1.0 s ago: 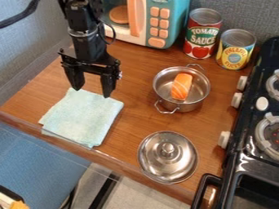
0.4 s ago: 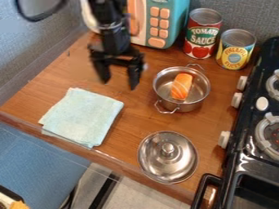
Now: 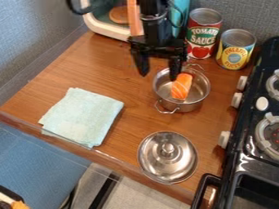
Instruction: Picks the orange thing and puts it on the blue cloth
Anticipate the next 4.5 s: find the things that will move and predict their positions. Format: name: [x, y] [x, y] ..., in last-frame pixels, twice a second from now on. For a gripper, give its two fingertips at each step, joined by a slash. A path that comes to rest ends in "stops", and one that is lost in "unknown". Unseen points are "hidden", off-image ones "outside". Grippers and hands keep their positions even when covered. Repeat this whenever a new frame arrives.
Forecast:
orange salmon sushi: [181, 86] [181, 86] [179, 80] [172, 66] [165, 51] [125, 58] [82, 80] [71, 101] [74, 109] [74, 109]
black robot gripper: [144, 75]/[173, 80] [159, 77]/[190, 82] [164, 77]/[194, 82] [159, 64]/[186, 69] [153, 52]/[178, 57] [114, 60]/[136, 67] [71, 83]/[91, 90] [60, 102]/[80, 110] [58, 106]/[84, 114] [51, 93]/[76, 104]

